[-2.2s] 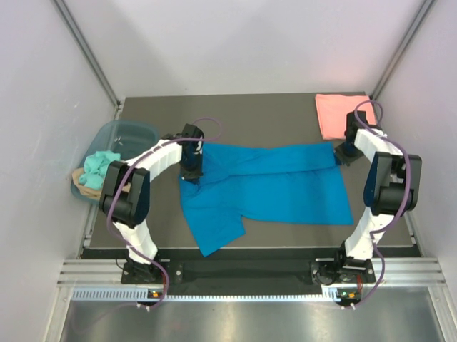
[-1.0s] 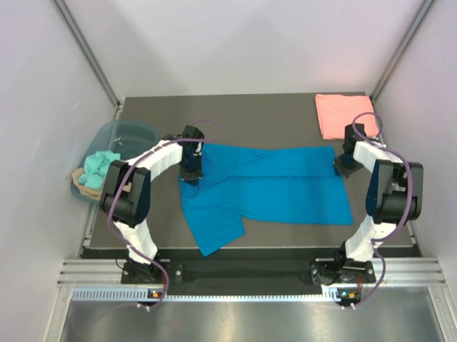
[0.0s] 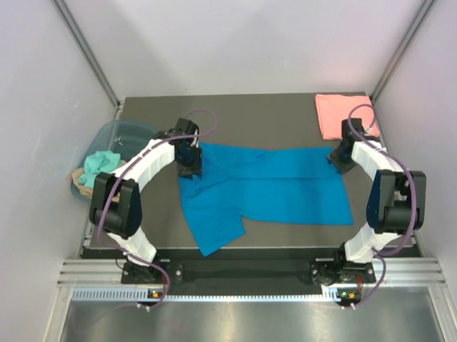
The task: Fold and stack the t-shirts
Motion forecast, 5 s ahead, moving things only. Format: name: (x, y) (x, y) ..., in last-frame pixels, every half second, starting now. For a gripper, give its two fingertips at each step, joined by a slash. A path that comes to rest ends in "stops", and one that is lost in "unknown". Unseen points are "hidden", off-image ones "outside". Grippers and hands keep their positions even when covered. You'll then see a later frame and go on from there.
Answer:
robot's left gripper: (193, 178)/(201, 178) (195, 182)/(202, 181) (203, 179)/(209, 180) (202, 186)/(209, 189) (202, 180)/(207, 183) (208, 180)/(208, 180) (217, 182)/(217, 182) (210, 177)/(210, 177) (214, 168)/(214, 168) (212, 169)/(212, 169) (208, 167)/(208, 167)
robot's right gripper: (330, 164)/(336, 171) (246, 150)/(256, 154) (233, 162)/(242, 165) (263, 149)/(272, 153) (270, 149)/(279, 154) (271, 150)/(279, 154) (263, 159)/(272, 163) (235, 176)/(244, 180) (221, 176)/(227, 179) (215, 170)/(221, 174) (219, 173)/(223, 178)

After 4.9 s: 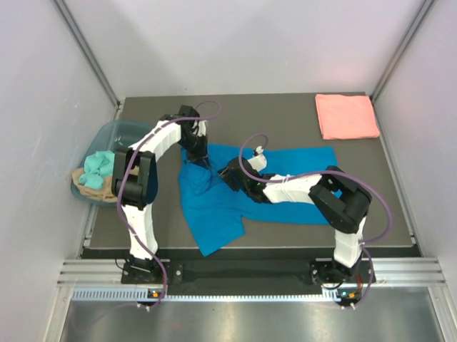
robot's left gripper: (210, 168)/(210, 168) (208, 167)/(208, 167) (208, 169)/(208, 169) (208, 171)/(209, 170) (192, 176)/(199, 175) (191, 187)/(198, 186) (196, 190)/(199, 189) (192, 182)/(192, 182) (190, 186)/(192, 185) (190, 194)/(197, 192) (195, 190)/(195, 190)
robot's right gripper: (219, 172)/(223, 177) (216, 172)/(220, 176) (215, 172)/(219, 177) (215, 174)/(216, 174) (217, 171)/(217, 171) (225, 182)/(225, 182) stops

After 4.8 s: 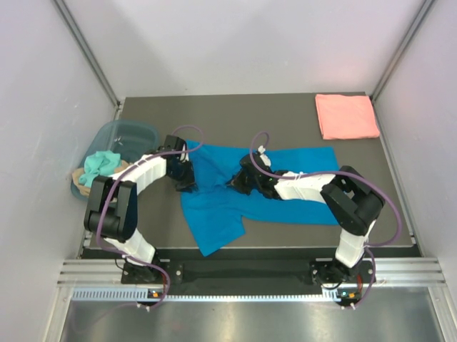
robot's left gripper: (192, 191)/(197, 190) (195, 190)/(195, 190) (189, 187)/(189, 187) (189, 189)/(189, 189) (191, 196)/(191, 196) (190, 206)/(190, 206) (189, 208)/(191, 207) (199, 163)/(206, 163) (187, 154)/(193, 153) (186, 148)/(192, 147) (188, 153)/(200, 148)
robot's right gripper: (228, 184)/(228, 184) (229, 185)/(229, 185) (231, 183)/(231, 183) (232, 188)/(232, 188) (231, 189)/(231, 189) (231, 192)/(231, 192) (231, 194)/(233, 195) (268, 164)/(273, 166) (313, 160)/(317, 162) (330, 158)/(334, 161) (340, 149)/(347, 155)

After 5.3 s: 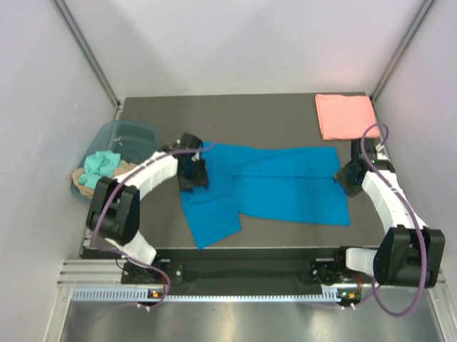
blue t-shirt: (255, 187) (255, 187) (255, 187) (255, 187) (255, 187) (257, 184) (258, 182) (259, 179) (259, 175) stops
robot's left gripper: (194, 192)/(207, 189) (193, 226)/(203, 224) (191, 240)/(199, 238) (197, 240)/(198, 240) (202, 226)/(202, 226) (205, 216)/(205, 216) (203, 211)/(203, 211) (198, 195)/(198, 195) (185, 170)/(185, 170) (189, 168)/(190, 168) (219, 187)/(231, 193)
robot's right gripper: (338, 183)/(345, 191) (336, 195)/(343, 203) (336, 195)/(343, 202) (338, 198)/(344, 206) (341, 209)/(349, 219) (343, 219)/(348, 229) (350, 222)/(350, 222) (352, 211)/(352, 211) (347, 190)/(347, 190) (339, 183)/(339, 183) (339, 182)/(339, 182)

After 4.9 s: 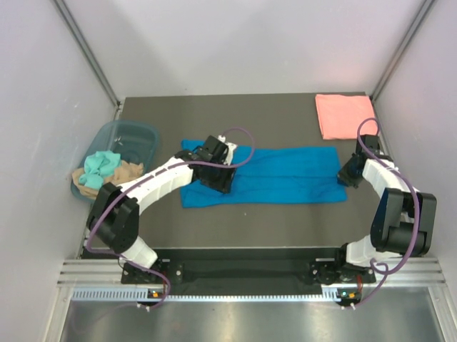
robot's left gripper: (217, 187)/(229, 191) (219, 188)/(231, 196) (221, 191)/(221, 191) (214, 184)/(214, 184) (213, 181)/(213, 181) (211, 179)/(211, 179) (209, 181)/(209, 181) (209, 181)/(210, 182) (207, 175)/(214, 178) (190, 183)/(198, 182) (188, 187)/(195, 185)
robot's right gripper: (339, 183)/(339, 183) (338, 181)/(338, 181) (338, 181)/(338, 181) (342, 182)/(342, 182) (343, 183)/(343, 183) (342, 185)/(342, 185) (342, 179)/(342, 179) (340, 177)/(342, 178) (332, 161)/(339, 166) (283, 163)/(291, 164) (226, 166)/(231, 162)

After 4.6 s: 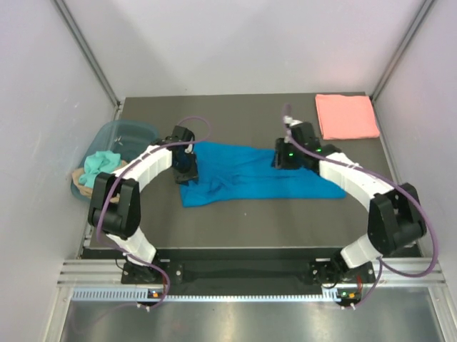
robot's left gripper: (189, 184)/(197, 183) (188, 186)/(195, 184) (188, 187)/(194, 185) (192, 182)/(192, 182) (193, 176)/(193, 176) (193, 174)/(193, 174) (192, 172)/(193, 172) (189, 174)/(194, 173) (192, 174)/(192, 174) (191, 172)/(194, 171) (193, 167)/(195, 166)
robot's right gripper: (274, 165)/(281, 165) (223, 166)/(228, 162) (211, 176)/(214, 171) (213, 174)/(213, 174) (212, 178)/(216, 173) (218, 180)/(222, 174) (220, 177)/(224, 172) (221, 176)/(225, 171) (224, 170)/(229, 165) (224, 170)/(228, 165) (224, 173)/(228, 169)

